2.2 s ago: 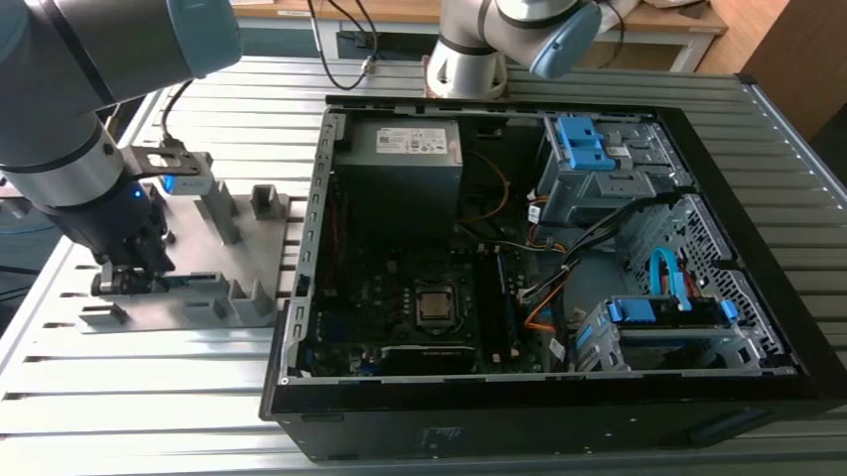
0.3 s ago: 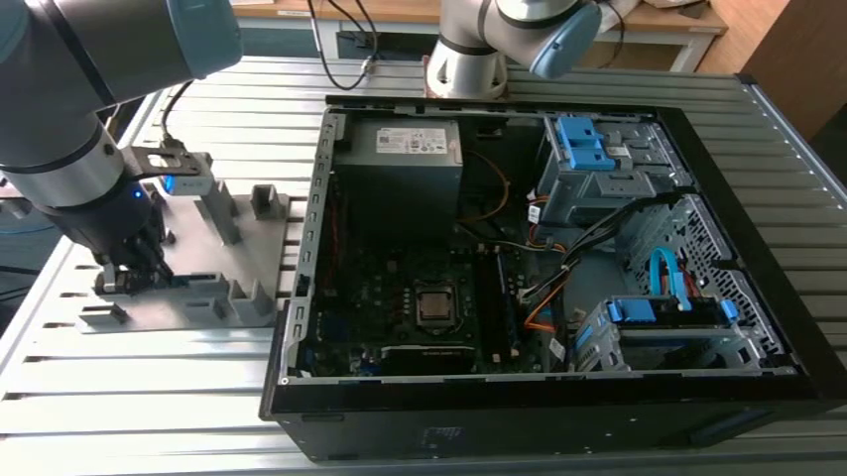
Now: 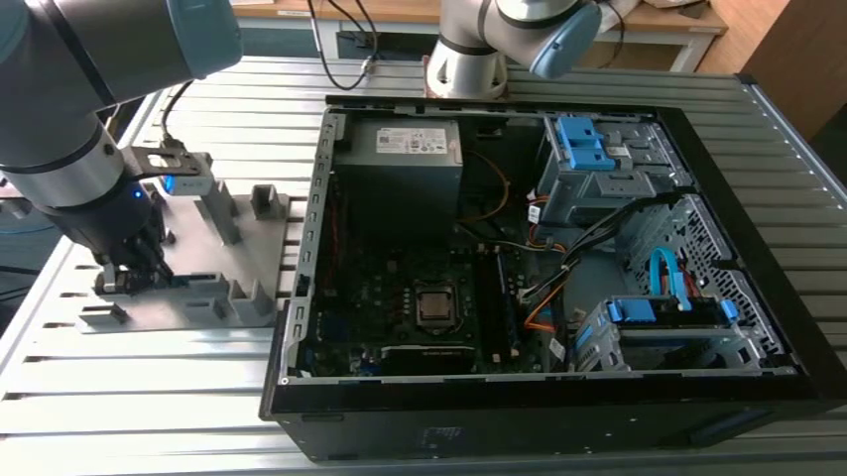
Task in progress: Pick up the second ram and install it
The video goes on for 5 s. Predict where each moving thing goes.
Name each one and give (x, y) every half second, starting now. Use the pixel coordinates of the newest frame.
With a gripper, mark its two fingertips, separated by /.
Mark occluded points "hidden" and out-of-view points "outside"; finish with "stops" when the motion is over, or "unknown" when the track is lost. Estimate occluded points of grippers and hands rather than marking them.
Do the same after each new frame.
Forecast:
RAM stick: (160, 284) (158, 282) (155, 280) (151, 276) (148, 273) (146, 270) (143, 266) (142, 263) (140, 260) (138, 257) (135, 254)
gripper: (161, 279)/(160, 281) (160, 278)/(160, 280) (157, 274)/(156, 276) (155, 272)/(154, 274) (152, 268)/(152, 270) (149, 264)/(149, 267) (147, 261)/(146, 264) (145, 259)/(144, 261) (142, 256)/(142, 258) (140, 253)/(139, 255) (138, 250)/(137, 252)

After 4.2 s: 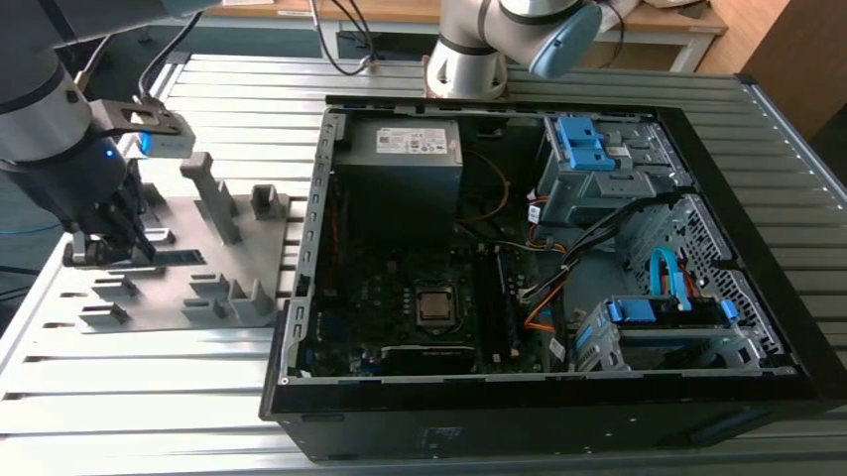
RAM stick: (139, 259) (137, 256) (135, 253) (132, 250) (130, 247) (129, 244) (127, 241) (125, 238) (122, 235) (118, 232) (114, 228)
gripper: (141, 254)/(141, 257) (139, 251)/(138, 254) (137, 248)/(136, 251) (134, 245)/(133, 248) (132, 242)/(131, 245) (130, 240)/(129, 242) (127, 236)/(126, 239) (124, 233)/(123, 235) (121, 229)/(121, 232) (119, 226)/(118, 228) (115, 222)/(115, 224)

